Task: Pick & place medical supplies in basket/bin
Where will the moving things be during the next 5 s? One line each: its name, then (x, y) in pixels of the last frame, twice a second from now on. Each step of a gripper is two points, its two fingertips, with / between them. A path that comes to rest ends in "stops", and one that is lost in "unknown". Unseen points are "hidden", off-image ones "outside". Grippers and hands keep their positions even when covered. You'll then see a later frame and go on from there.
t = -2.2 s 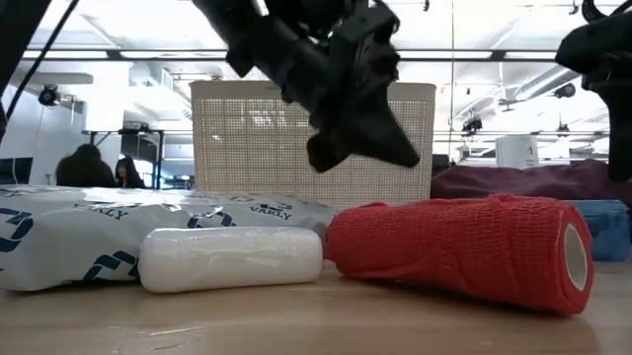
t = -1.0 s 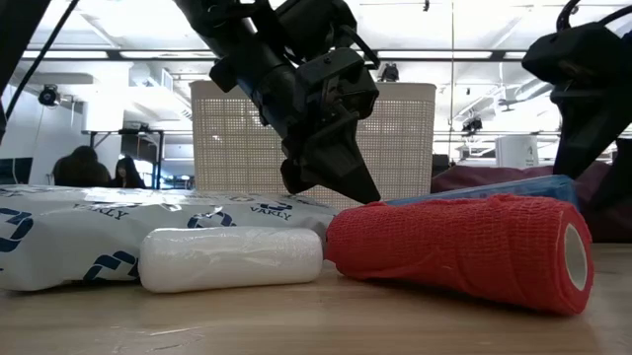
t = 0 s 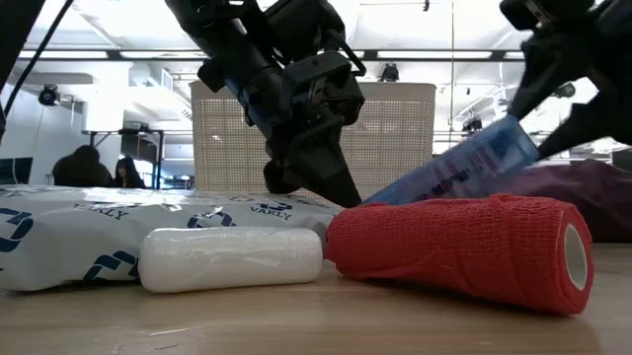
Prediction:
blue translucent plastic case: (447, 184) (435, 166) (427, 158) (422, 156) (423, 157) (430, 161) (439, 167) (441, 153) (411, 120) (373, 85) (335, 80)
robot's left gripper: (342, 273)/(342, 273) (347, 270)/(347, 270) (348, 270)/(348, 270) (347, 270)/(347, 270) (347, 271)/(347, 271) (347, 271)/(347, 271) (356, 264)/(356, 264) (364, 228)/(364, 228) (300, 73)/(300, 73) outside outside
robot's right gripper: (496, 140)/(521, 164) (460, 105)/(481, 134) (452, 101)/(477, 136) (442, 83)/(471, 129) (438, 67)/(465, 116) (425, 84)/(459, 133) (427, 123)/(461, 161) (438, 132)/(461, 157) outside (362, 1)/(375, 18) (325, 70)/(337, 83)

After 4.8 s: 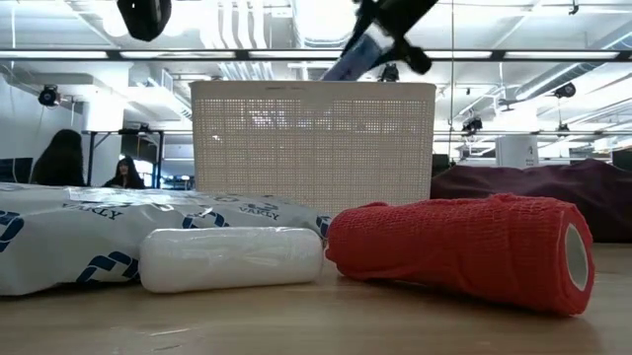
red bandage roll: (461, 252) (461, 252) (461, 252) (461, 252) (460, 253) (453, 255) (457, 249) (436, 170) (398, 71) (361, 9) hidden
white wrapped gauze roll: (231, 259) (231, 259) (231, 259) (231, 259) (231, 259) (231, 259) (221, 260) (214, 260) stops
robot's left gripper: outside outside outside (216, 2)/(216, 2) (193, 14)/(193, 14) (193, 12)/(193, 12) (182, 8)/(182, 8) (181, 12)/(181, 12) (180, 18)/(180, 18) (180, 18)/(180, 18) (179, 30)/(179, 27)
robot's right gripper: (343, 57)/(355, 71) (306, 98)/(319, 111) (351, 97)/(377, 108) outside/(429, 28) (452, 84)/(477, 123) (431, 234)/(469, 238) (406, 285)/(451, 269) (412, 265)/(430, 261) outside (352, 39)/(357, 43) (335, 56)/(355, 70)

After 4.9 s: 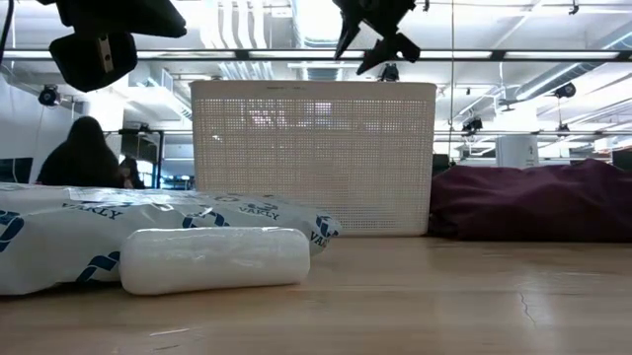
white wrapped gauze roll: (214, 260) (214, 260) (214, 260) (213, 253) (211, 235) (208, 216) hidden hidden hidden hidden hidden
robot's left gripper: (180, 30)/(180, 28) (112, 89)/(112, 87) (81, 19)/(80, 16) outside (35, 28)/(34, 25) (36, 38)/(34, 35) (46, 42)/(45, 39) (89, 23)/(89, 19) (50, 18)/outside outside outside
robot's right gripper: (335, 61)/(354, 74) (363, 16)/(379, 34) outside/(417, 24) (354, 102)/(343, 136) (254, 240)/(255, 233) (257, 256)/(259, 251) outside (356, 39)/(360, 41) (349, 41)/(362, 52) (357, 12)/(364, 27) (387, 32)/(391, 45)

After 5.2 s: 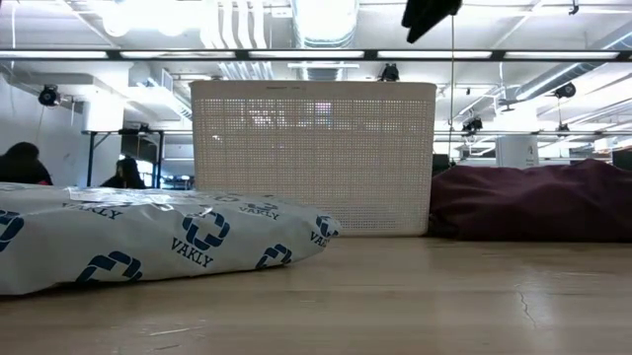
robot's left gripper: outside outside outside outside (233, 6)/outside (252, 69)/(270, 62) (202, 13)/outside (74, 60)/(84, 12) (133, 140)/(133, 139) (127, 204)/(127, 204) (154, 220)/(154, 219)
robot's right gripper: (404, 31)/(408, 44) (426, 33)/(433, 49) (419, 37)/(427, 53) (417, 36)/(425, 51) (441, 4)/(448, 24) (454, 4)/(461, 22) (445, 14)/(450, 41) (408, 89)/(420, 135) (331, 145)/(353, 179) (196, 163)/(227, 189) (235, 179)/(260, 192)

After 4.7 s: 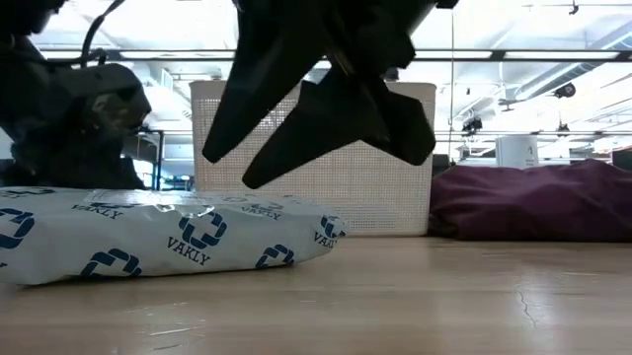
white Vakly plastic package: (150, 234) (151, 235) (157, 208) (168, 163) (215, 178) (297, 169) (276, 164) (163, 158) (104, 233) stops
robot's left gripper: (134, 222)/(135, 222) (154, 225)/(154, 224) (212, 164)/(212, 163) (216, 123)/(216, 121) (206, 131)/(207, 130) (219, 114)/(220, 112) (222, 118)/(222, 117) (256, 66)/(257, 64) (272, 71)/(272, 69) (145, 123)/(149, 118) (111, 199)/(130, 172)
robot's right gripper: (212, 154)/(240, 174) (237, 211)/(261, 222) (242, 223)/(266, 232) (250, 181)/(272, 193) (271, 37)/(287, 57) (273, 79)/(298, 101) (275, 74)/(299, 97) (279, 96)/(301, 116) (309, 111)/(325, 125) (296, 106)/(312, 125) (234, 51)/(258, 94)

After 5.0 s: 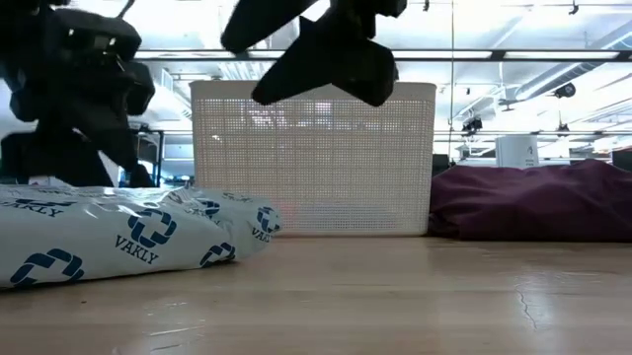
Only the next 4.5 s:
white Vakly plastic package: (104, 235) (107, 235) (118, 242) (118, 242) (113, 224) (109, 154) (109, 157) (101, 146) (105, 153) (106, 170)
robot's left gripper: (111, 199)/(130, 172) (95, 246)/(115, 221) (126, 229)/(144, 188) (123, 230)/(139, 184) (142, 227)/(159, 168) (190, 108)/(198, 23) (192, 139)/(205, 87) (200, 124)/(215, 64) (225, 93)/(240, 27) (247, 75)/(262, 8)
robot's right gripper: (234, 51)/(258, 94) (186, 71)/(217, 112) (175, 150)/(214, 185) (154, 164)/(206, 209) (162, 256)/(214, 282) (194, 271)/(232, 286) (192, 264)/(228, 277) (198, 255)/(230, 264) (243, 246)/(267, 248) (280, 238)/(299, 236)

